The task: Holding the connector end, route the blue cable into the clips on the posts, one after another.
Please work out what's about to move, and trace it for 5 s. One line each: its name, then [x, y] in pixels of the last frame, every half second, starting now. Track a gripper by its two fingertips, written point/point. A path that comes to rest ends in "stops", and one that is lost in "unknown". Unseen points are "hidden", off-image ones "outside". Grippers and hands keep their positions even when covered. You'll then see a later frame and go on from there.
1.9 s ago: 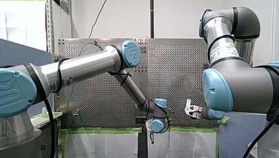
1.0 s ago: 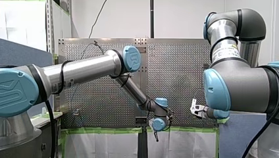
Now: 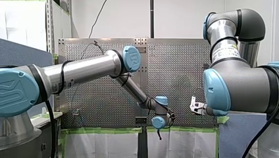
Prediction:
left gripper: [170, 111]/[172, 114] [168, 111]/[171, 115] [166, 112]/[169, 115] [164, 112]/[167, 115] [163, 104]/[167, 107] [161, 107]/[165, 110] [160, 107]/[164, 111] [160, 107]/[164, 110] [159, 108]/[163, 111] [166, 114]/[168, 117] [168, 115]/[170, 119]

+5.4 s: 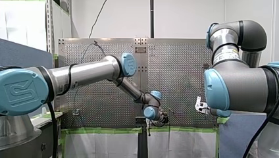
left gripper: [166, 113]/[168, 117] [167, 111]/[169, 115] [169, 109]/[171, 113] [169, 108]/[171, 112] [171, 110]/[173, 114] [172, 110]/[173, 113] [172, 110]/[174, 113] [173, 110]/[174, 113] [164, 104]/[166, 107] [153, 96]/[155, 100] [144, 90]/[146, 93]

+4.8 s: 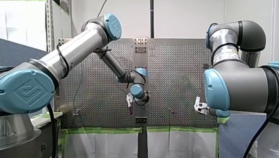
left gripper: [146, 92]/[149, 95] [141, 87]/[144, 91] [137, 83]/[140, 86] [134, 78]/[137, 82] [130, 73]/[132, 77] [125, 71]/[128, 74] [120, 79]/[123, 82] [115, 88]/[118, 90] [109, 94]/[112, 96] [106, 96]/[109, 98] [105, 96]/[109, 98]
right gripper: [197, 106]/[199, 107] [196, 106]/[198, 107] [195, 106]/[197, 107] [195, 106]/[197, 107] [194, 106]/[197, 107] [195, 105]/[197, 107] [196, 104]/[198, 106] [198, 102]/[200, 104] [197, 94]/[199, 96] [196, 89]/[198, 91] [196, 89]/[198, 90]

